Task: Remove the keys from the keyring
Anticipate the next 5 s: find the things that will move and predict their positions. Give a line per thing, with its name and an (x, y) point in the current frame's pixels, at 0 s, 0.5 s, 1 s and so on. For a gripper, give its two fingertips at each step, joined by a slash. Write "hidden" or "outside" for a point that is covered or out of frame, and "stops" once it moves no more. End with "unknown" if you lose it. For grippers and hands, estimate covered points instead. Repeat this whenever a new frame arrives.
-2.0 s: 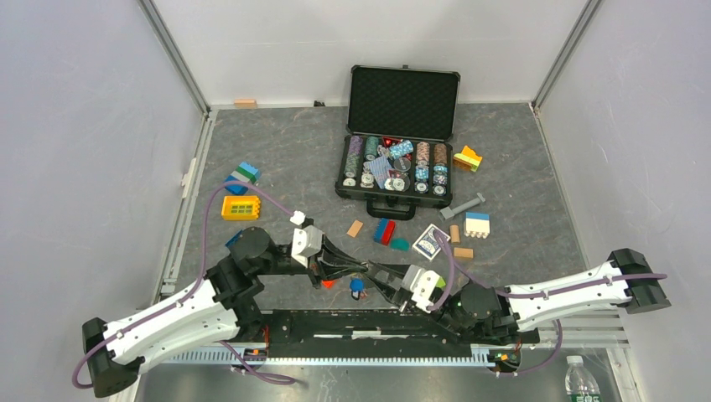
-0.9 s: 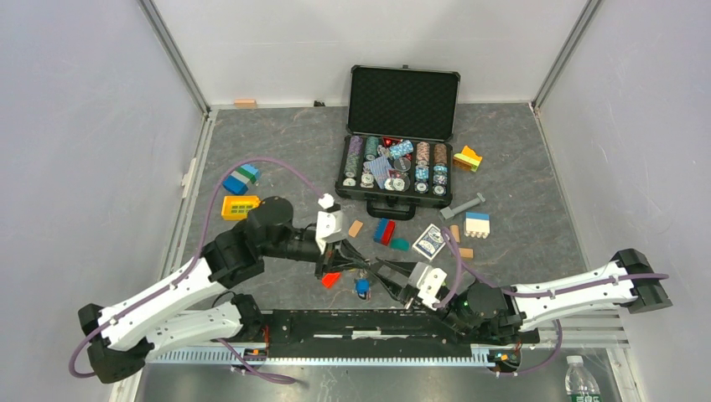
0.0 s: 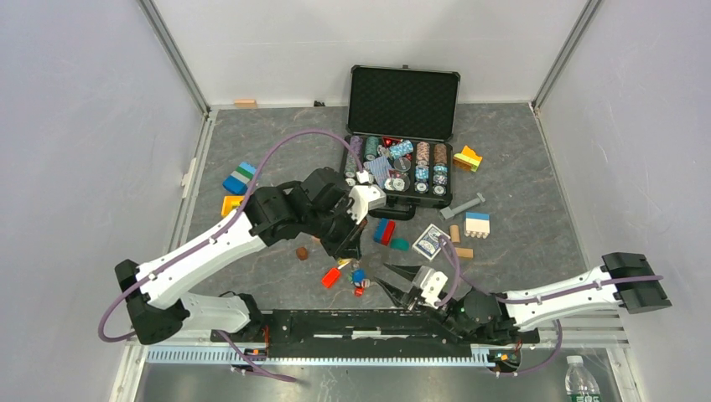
keyring with colored keys: (355, 275) (350, 277) (344, 279) (345, 279) (345, 281) (347, 282) (348, 282) (352, 282) (356, 282) (362, 284) (366, 286)
robot's left gripper: (360, 256)/(360, 256) (350, 260)/(350, 260) (347, 264)/(347, 264) (348, 265)/(348, 265) (348, 267)/(348, 267) (348, 267)/(348, 267) (349, 266)/(349, 266) (352, 263)/(352, 263) (357, 261)/(357, 261) (364, 264)/(364, 264) (364, 270)/(364, 270)
robot's right gripper: (373, 277)/(381, 264) (364, 276)/(376, 259) (352, 276)/(363, 258) (344, 273)/(351, 259) (346, 266)/(350, 259) (348, 262)/(348, 262) (352, 260)/(352, 260) (358, 257)/(358, 257) (365, 255)/(365, 255) (373, 258)/(373, 258) (373, 266)/(373, 266)

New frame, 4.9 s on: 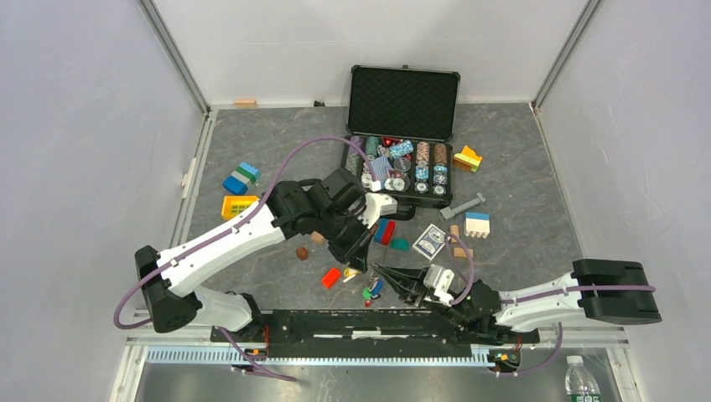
keyring with colored keys: (367, 285) (366, 288) (363, 289) (374, 291) (384, 293) (389, 298) (386, 300) (386, 301) (390, 300) (388, 302) (381, 303)
robot's left gripper: (365, 269)/(365, 269) (363, 273)/(363, 273) (361, 274)/(361, 274) (371, 274)/(371, 274) (367, 267)/(370, 274) (360, 253)/(360, 275) (370, 254)/(364, 283) (384, 272)/(377, 295) (392, 276)/(388, 291) (392, 282)/(392, 282) (386, 282)/(386, 282)
robot's right gripper: (374, 265)/(374, 265) (371, 272)/(371, 272) (369, 275)/(369, 275) (378, 272)/(378, 272) (388, 273)/(388, 273) (391, 282)/(391, 282) (390, 283)/(390, 283) (390, 284)/(390, 284) (391, 284)/(391, 284) (391, 284)/(391, 284) (402, 283)/(406, 266)

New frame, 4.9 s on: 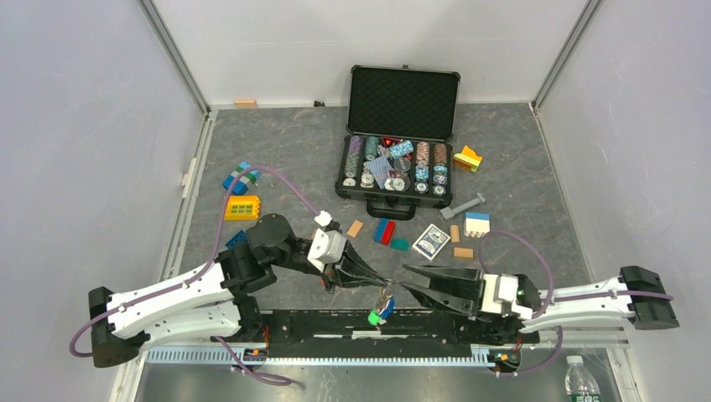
keyring with colored keys: (382, 304) (374, 292) (361, 297) (359, 302) (359, 302) (360, 303) (360, 298) (365, 292) (367, 290) (370, 294) (372, 296)
robot's left gripper: (387, 282)/(387, 282) (371, 271)/(371, 271) (356, 277)/(356, 277) (356, 285)/(356, 285) (355, 286)/(355, 286) (356, 283)/(355, 287) (359, 275)/(356, 288) (363, 277)/(363, 279) (365, 272)/(364, 279) (366, 263)/(365, 282) (366, 255)/(365, 278)
robot's right gripper: (400, 283)/(403, 269) (371, 275)/(376, 250) (368, 300)/(369, 274) (362, 288)/(364, 268) (356, 286)/(357, 276) (358, 281)/(358, 281) (360, 274)/(360, 274) (360, 274)/(360, 274) (365, 273)/(365, 273) (369, 276)/(369, 276) (378, 274)/(378, 274)

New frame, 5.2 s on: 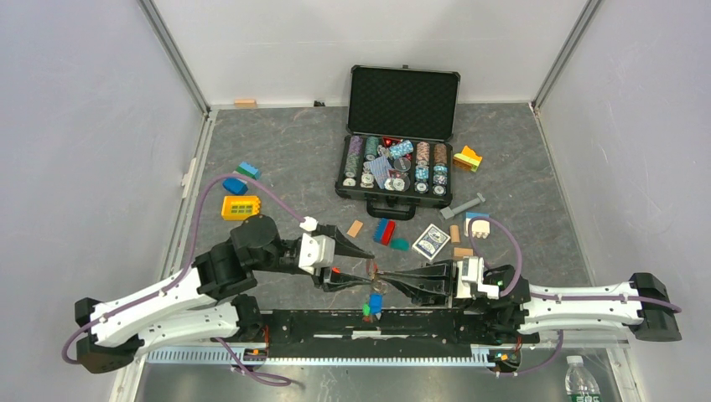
keyring with colored keys: (372, 295) (379, 291) (379, 291) (380, 292) (380, 292) (379, 294) (377, 296) (376, 297) (366, 300) (356, 304) (355, 307)
robot's left gripper: (374, 259)/(373, 281) (376, 267)/(374, 281) (378, 274)/(378, 277) (379, 268)/(376, 285) (380, 265)/(378, 281) (383, 266)/(381, 279) (384, 274)/(384, 275) (381, 277)/(381, 277) (365, 278)/(365, 278) (354, 286)/(354, 286) (353, 292)/(353, 292)
robot's right gripper: (378, 274)/(378, 274) (378, 274)/(378, 274) (379, 274)/(379, 274) (381, 273)/(381, 273) (382, 273)/(382, 273) (382, 273)/(382, 273) (382, 273)/(382, 273) (381, 276)/(382, 270) (375, 279)/(378, 260) (362, 293)/(364, 276) (356, 296)/(357, 282)

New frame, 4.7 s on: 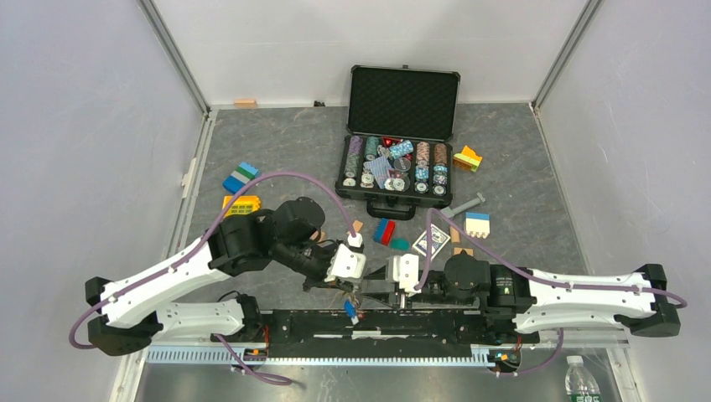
keyring with colored keys: (352, 305) (358, 309) (354, 312) (353, 308) (356, 304) (360, 301) (364, 299) (366, 298) stops
robot's left gripper: (352, 290)/(352, 290) (353, 292)/(353, 292) (353, 294)/(353, 294) (352, 294)/(352, 294) (350, 275)/(348, 287) (362, 274)/(360, 285) (365, 276)/(363, 287) (363, 279)/(361, 286) (364, 282)/(364, 284) stops
robot's right gripper: (360, 294)/(360, 279) (354, 296)/(354, 285) (352, 294)/(353, 288) (353, 291)/(353, 291) (359, 287)/(359, 287) (361, 282)/(361, 282) (364, 279)/(364, 279) (364, 278)/(364, 278) (366, 278)/(366, 278) stops

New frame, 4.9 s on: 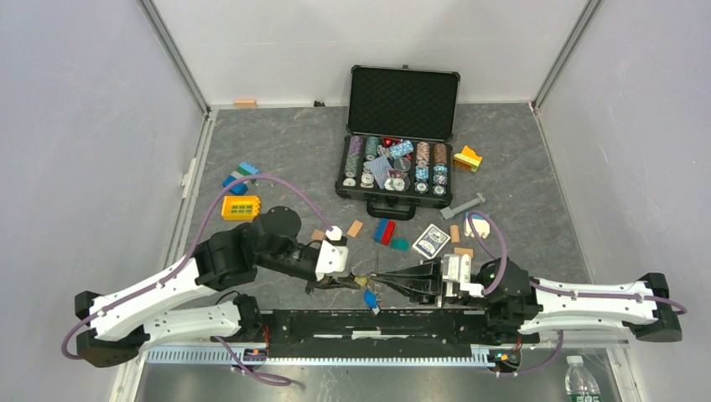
robot's left gripper: (361, 286)/(361, 286) (360, 289)/(360, 289) (360, 294)/(360, 294) (356, 276)/(353, 294) (365, 263)/(363, 283) (374, 272)/(370, 292) (377, 276)/(374, 289) (376, 280)/(375, 287) (375, 282)/(375, 282) (373, 284)/(373, 284) (361, 282)/(361, 282)

